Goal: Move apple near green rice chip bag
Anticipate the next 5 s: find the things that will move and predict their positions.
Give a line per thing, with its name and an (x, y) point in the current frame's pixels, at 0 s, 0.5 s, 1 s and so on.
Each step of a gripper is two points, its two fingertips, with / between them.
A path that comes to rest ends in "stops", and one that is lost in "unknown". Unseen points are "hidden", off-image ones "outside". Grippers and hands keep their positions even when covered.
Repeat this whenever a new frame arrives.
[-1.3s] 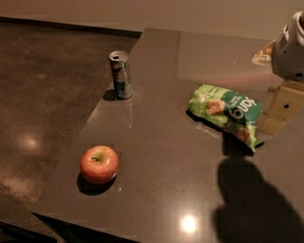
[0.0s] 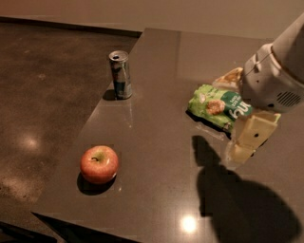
red apple: (99, 165) (99, 165) (99, 165) (99, 165) (99, 165) (99, 165) (99, 165) (100, 164) (110, 151) (143, 128) (171, 118)
robot gripper: (213, 84)/(229, 167) (181, 102)/(198, 187) (152, 118)/(167, 206) (131, 125)/(138, 213) (115, 127)/(117, 215) (103, 126)/(101, 214) (93, 132)/(89, 205) (91, 141)/(88, 192) (100, 133)/(97, 173) (134, 111)/(131, 147) (163, 103)/(160, 135)

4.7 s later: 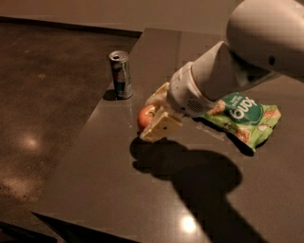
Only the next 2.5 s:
red apple: (154, 120) (180, 117) (201, 118) (209, 121) (214, 123) (216, 124)
green rice chip bag: (234, 116) (234, 116) (234, 116) (235, 116) (236, 112) (237, 108)
robot gripper: (146, 103)/(142, 138) (171, 102)/(169, 134) (193, 104)/(191, 134) (201, 106)/(200, 137) (209, 98)/(210, 145) (215, 91)/(217, 153)

